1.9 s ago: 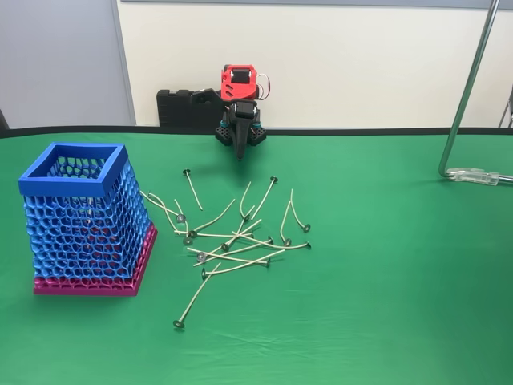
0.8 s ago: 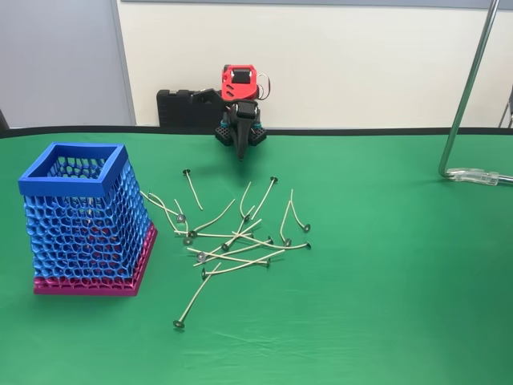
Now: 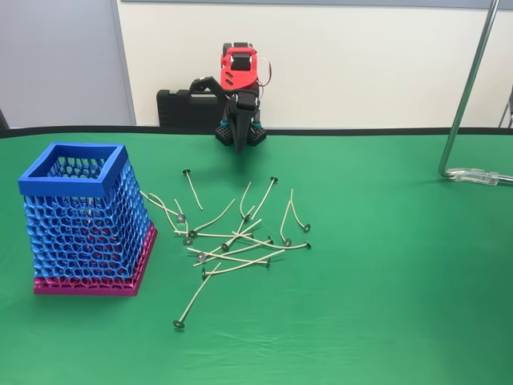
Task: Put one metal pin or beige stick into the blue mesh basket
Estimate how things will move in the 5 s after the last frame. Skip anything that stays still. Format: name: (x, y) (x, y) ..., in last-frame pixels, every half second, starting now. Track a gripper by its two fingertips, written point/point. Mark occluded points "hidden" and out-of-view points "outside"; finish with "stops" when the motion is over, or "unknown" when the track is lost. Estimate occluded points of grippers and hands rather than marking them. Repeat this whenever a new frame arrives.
gripper: (240, 154)/(240, 154) (240, 149)/(240, 149) (247, 152)/(247, 152) (261, 164)/(261, 164) (276, 178)/(276, 178) (299, 186)/(299, 186) (314, 198)/(314, 198) (316, 200)/(316, 200) (308, 202)/(309, 202) (304, 211)/(312, 214) (307, 217)/(314, 220)

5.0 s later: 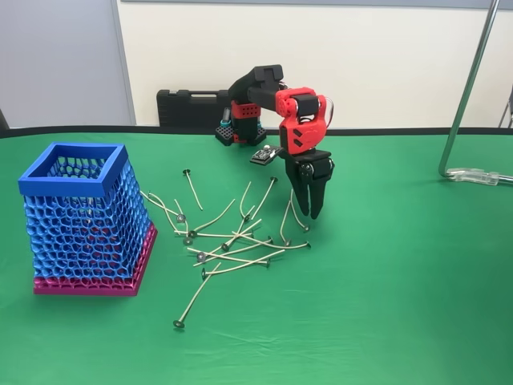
beige wick with metal base: (297, 211) (297, 211) (297, 211) (297, 211) (296, 211) (295, 211) (294, 211) (290, 210) (287, 209) stops
gripper: (307, 217)/(314, 220) (306, 223)/(313, 226) (305, 222)/(312, 226) (300, 224)/(305, 227) (300, 225)/(306, 228) (301, 225)/(306, 228) (302, 226)/(308, 228) (302, 230)/(307, 231) (302, 230)/(307, 231) (305, 226)/(310, 227) (314, 223)/(321, 224)

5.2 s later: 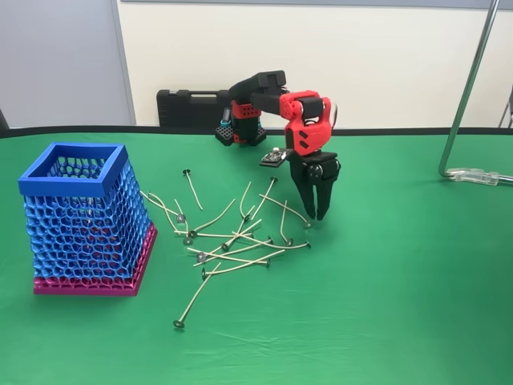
beige wick with metal base: (286, 209) (286, 209) (286, 209) (286, 209) (287, 207) (291, 204) (295, 203) (298, 202) (301, 170) (253, 121) (197, 95)
gripper: (314, 219)/(320, 221) (311, 217)/(316, 220) (312, 218)/(317, 220) (309, 220)/(312, 222) (308, 221)/(311, 223) (307, 224)/(309, 226) (306, 224)/(306, 224) (306, 221)/(306, 221) (310, 188)/(311, 188) (260, 120)/(260, 120) (189, 91)/(189, 91)

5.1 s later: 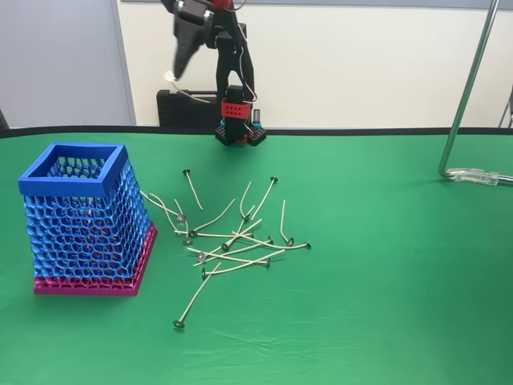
beige wick with metal base: (186, 91) (155, 101) (123, 111) (101, 120) (84, 129) (73, 136) (80, 132) (81, 127) (71, 140) (58, 164) hidden
gripper: (175, 81)/(175, 81) (135, 76)/(135, 76) (114, 92)/(114, 92) (91, 72)/(92, 72) (77, 82)/(77, 82) (72, 101)/(73, 100) (71, 100)/(85, 77) (69, 79)/(83, 53) (65, 98)/(61, 85) (95, 156)/(95, 156) (118, 125)/(118, 125)

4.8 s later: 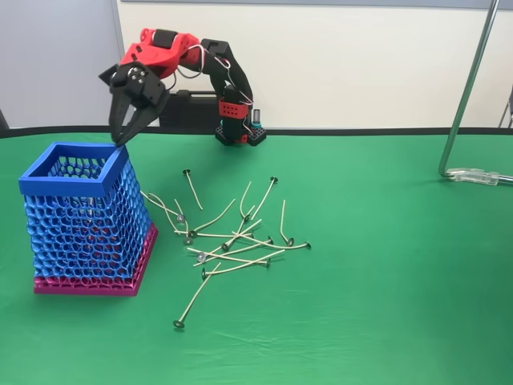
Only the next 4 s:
gripper: (114, 144)/(114, 144) (169, 95)/(169, 95) (237, 91)/(237, 91) (244, 133)/(244, 133) (244, 146)/(244, 146) (243, 159)/(243, 159) stops

